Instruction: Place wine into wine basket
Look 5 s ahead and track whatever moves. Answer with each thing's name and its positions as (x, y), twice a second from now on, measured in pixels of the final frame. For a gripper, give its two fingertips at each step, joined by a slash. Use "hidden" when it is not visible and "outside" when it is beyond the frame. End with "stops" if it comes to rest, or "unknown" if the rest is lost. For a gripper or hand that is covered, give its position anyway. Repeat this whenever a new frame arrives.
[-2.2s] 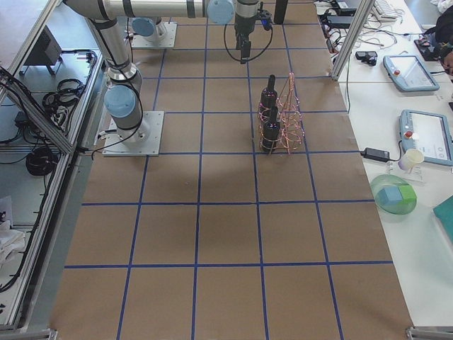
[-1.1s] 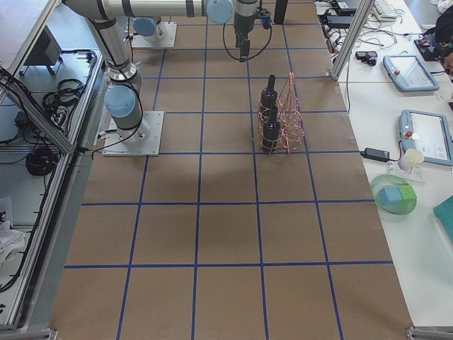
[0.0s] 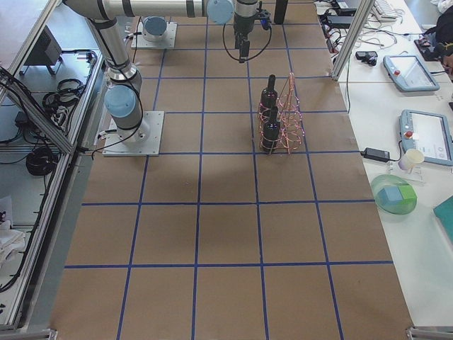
dark wine bottle: (280, 9) (280, 9) (280, 9) (280, 9) (280, 9) (280, 9) (280, 9) (279, 10) (275, 15) (263, 32) (254, 45)
robot's left gripper: outside outside outside outside outside outside outside outside outside (263, 8)/(264, 11) (257, 18)/(259, 21)

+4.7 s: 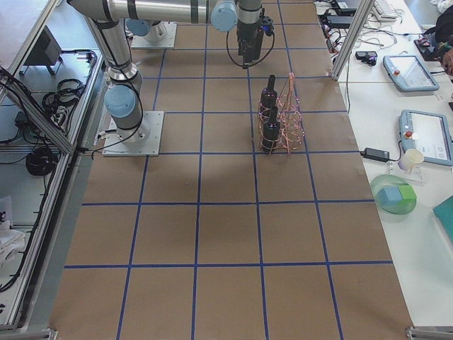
dark wine bottle: (257, 40) (252, 50) (248, 56) (246, 57) stops
robot's left gripper: (260, 14)/(262, 17) (254, 23)/(255, 27) (251, 30)/(253, 33) (250, 30)/(251, 33) (250, 31)/(251, 34) (250, 31)/(252, 35) (249, 27)/(253, 35) (251, 17)/(256, 27) outside outside outside
robot's right gripper: (241, 56)/(245, 69) (241, 56)/(245, 69) (243, 55)/(246, 68) (249, 53)/(252, 66) (249, 54)/(253, 67) (249, 56)/(253, 69) (250, 56)/(253, 69) (251, 54)/(255, 67) (251, 45)/(254, 58) (249, 30)/(250, 42) (245, 22)/(245, 34)

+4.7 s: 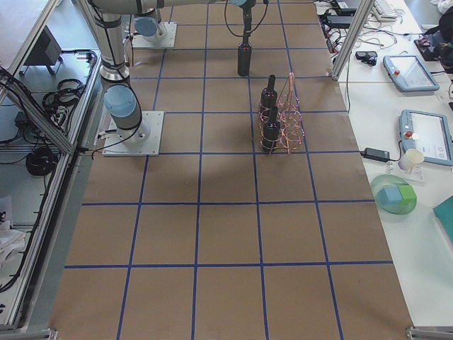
dark wine bottle: (243, 57) (243, 57) (243, 57) (243, 57) (243, 57) (246, 57) (249, 57) (251, 57) (243, 64) (248, 71) (259, 80)
robot's right gripper: (247, 25)/(248, 37) (245, 24)/(245, 35) (245, 31)/(245, 42) (245, 35)/(245, 44) (244, 37)/(244, 43) (244, 38)/(244, 42) (246, 36)/(246, 40) (251, 35)/(252, 40) (244, 41)/(245, 45) (245, 49)/(248, 53) (255, 57)/(259, 61)

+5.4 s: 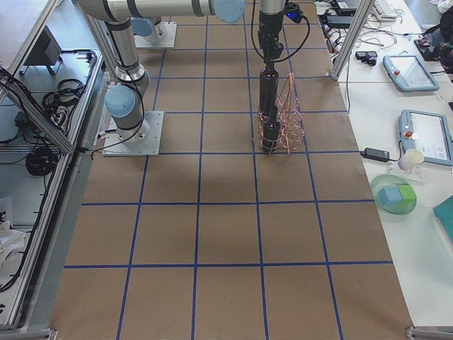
dark wine bottle: (268, 87) (273, 92) (276, 96) (276, 99) (275, 102) (275, 104) (274, 106) (273, 107) stops
robot's right gripper: (267, 63)/(271, 67) (275, 70)/(279, 74) (276, 74)/(280, 78) (276, 77)/(280, 81) (276, 79)/(280, 83) (275, 81)/(280, 85) (275, 83)/(279, 87) (274, 85)/(278, 89) stops

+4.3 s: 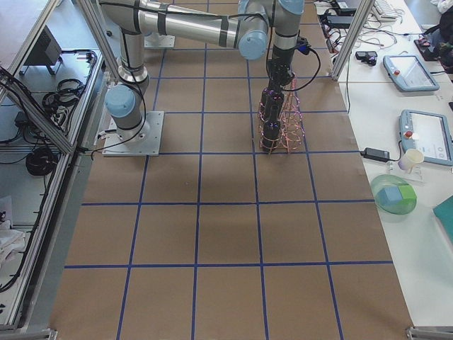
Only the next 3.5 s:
robot's right gripper: (275, 87)/(279, 91) (274, 87)/(279, 92) (274, 89)/(278, 93) (271, 91)/(275, 95) (268, 84)/(276, 92) (262, 70)/(272, 83) (251, 51)/(254, 65) (244, 33)/(244, 46)

